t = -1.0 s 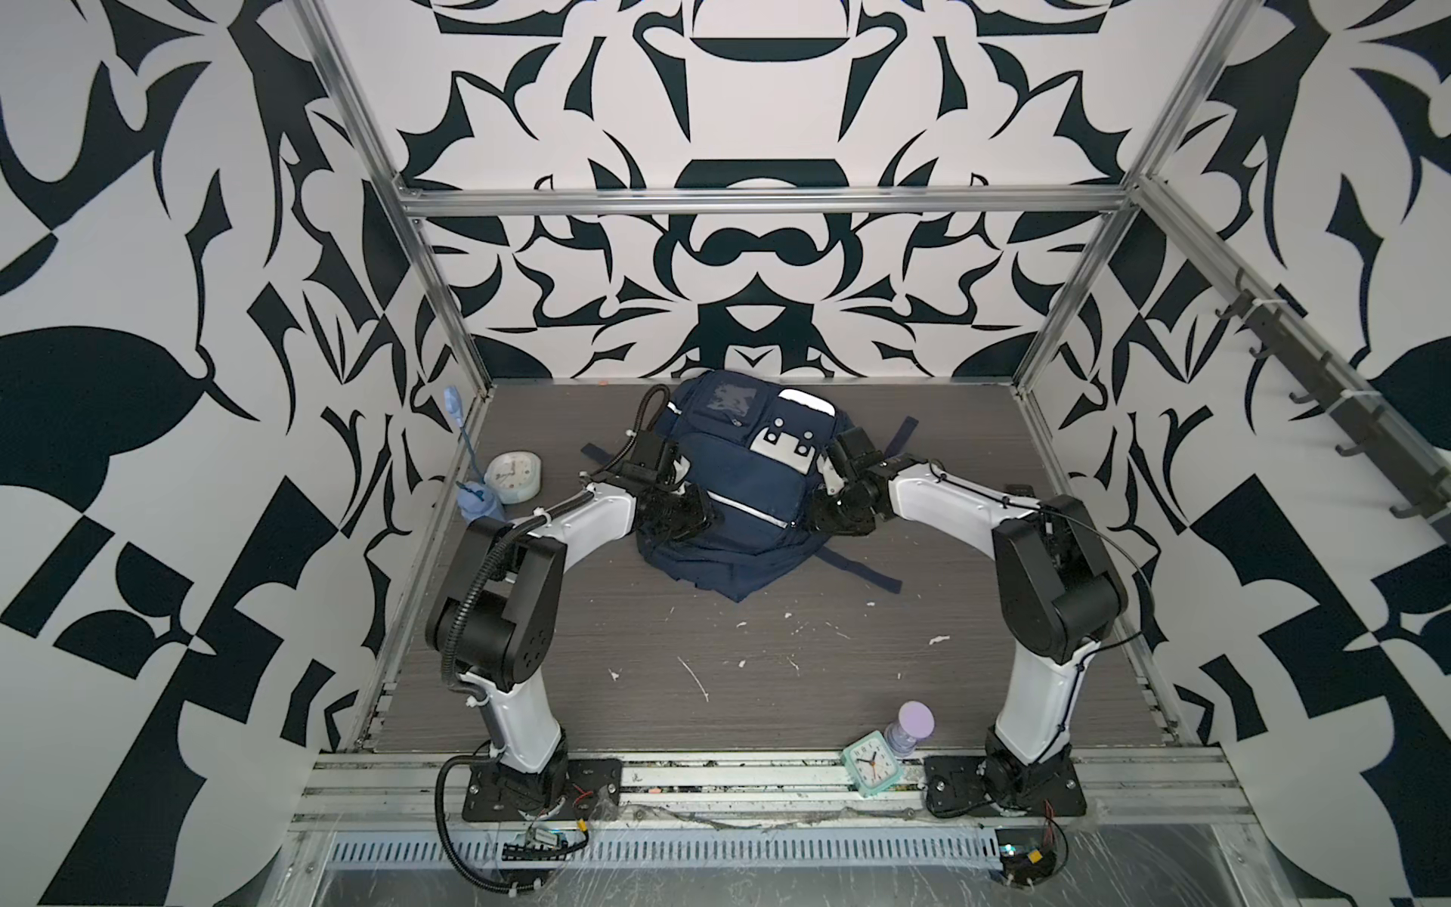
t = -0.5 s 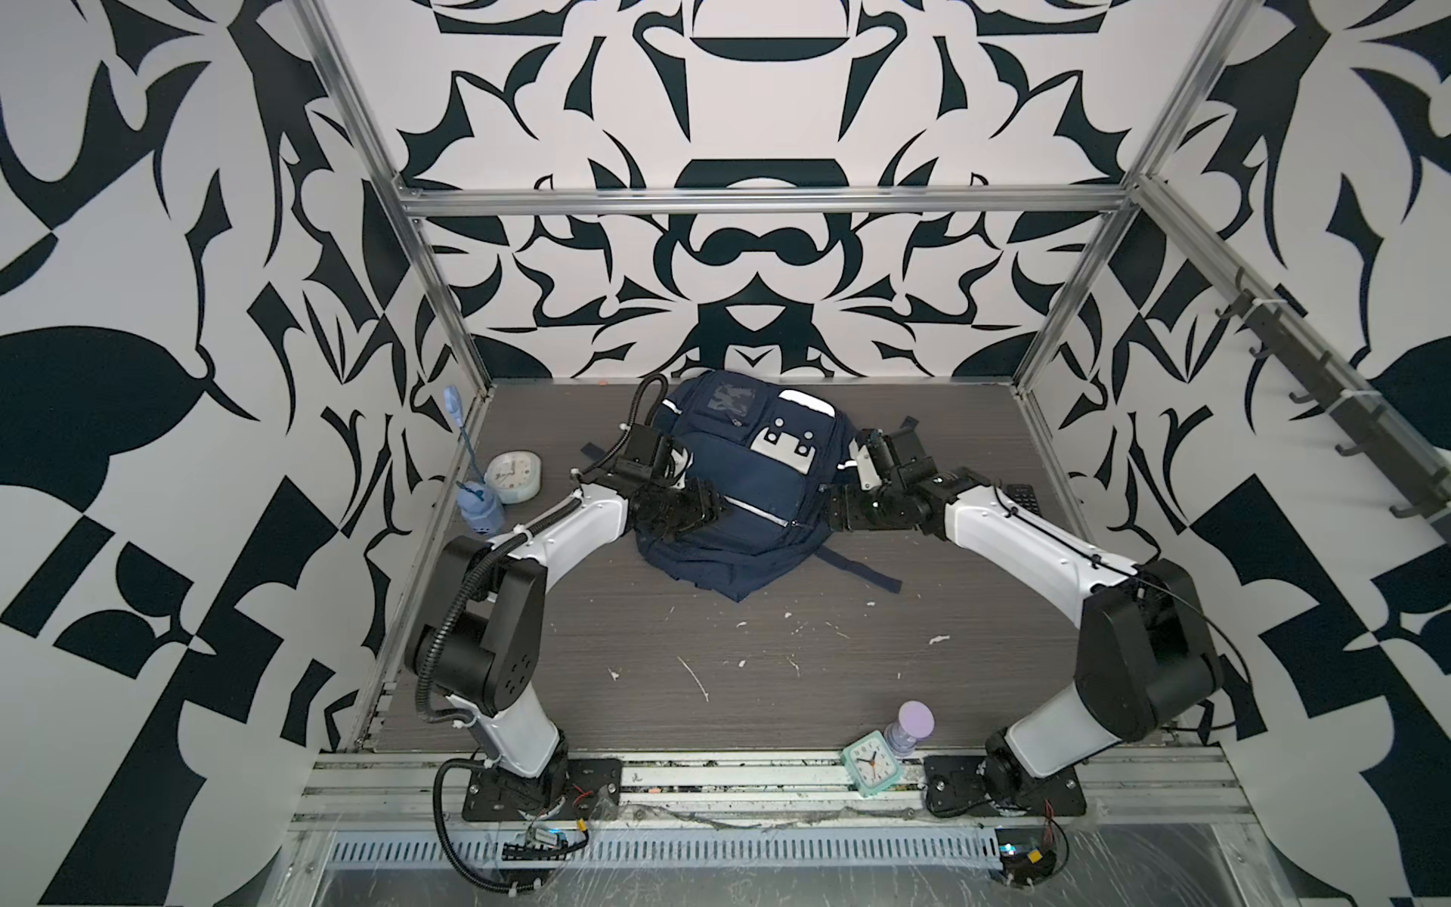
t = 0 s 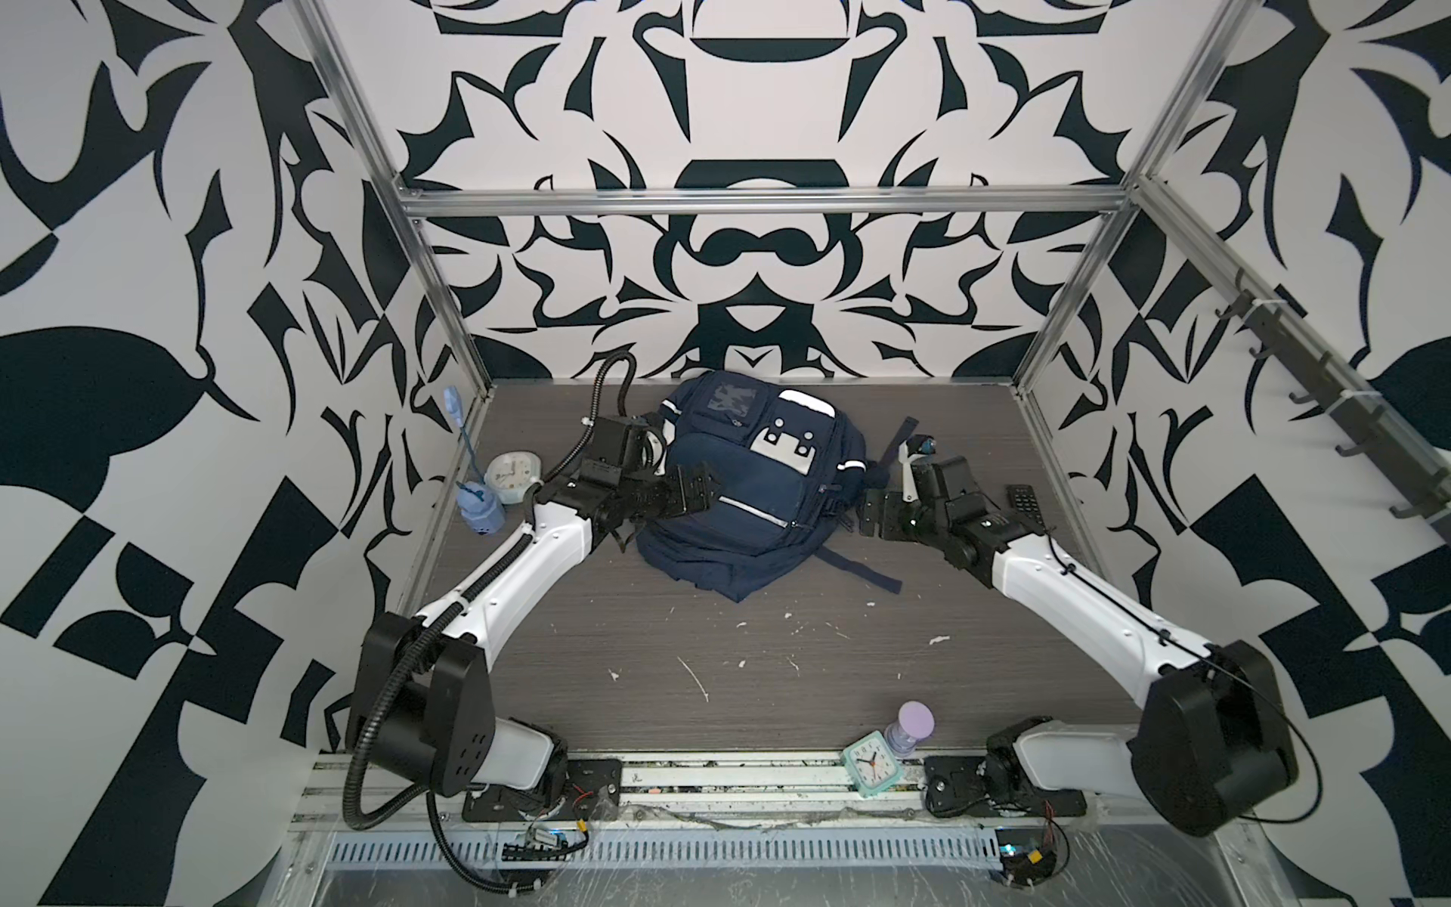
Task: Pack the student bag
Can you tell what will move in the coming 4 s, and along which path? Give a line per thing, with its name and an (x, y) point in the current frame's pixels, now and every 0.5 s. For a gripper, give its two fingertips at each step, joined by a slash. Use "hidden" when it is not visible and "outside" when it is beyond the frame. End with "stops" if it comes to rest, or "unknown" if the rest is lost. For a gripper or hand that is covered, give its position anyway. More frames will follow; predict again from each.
left gripper: (714, 499)/(707, 472) (665, 518)/(658, 490) (630, 554)/(622, 519) (621, 560)/(615, 520) stops
right gripper: (859, 528)/(864, 497) (885, 549)/(888, 514) (892, 554)/(894, 516) (890, 556)/(892, 518) (897, 560)/(900, 522) (904, 559)/(906, 524) stops

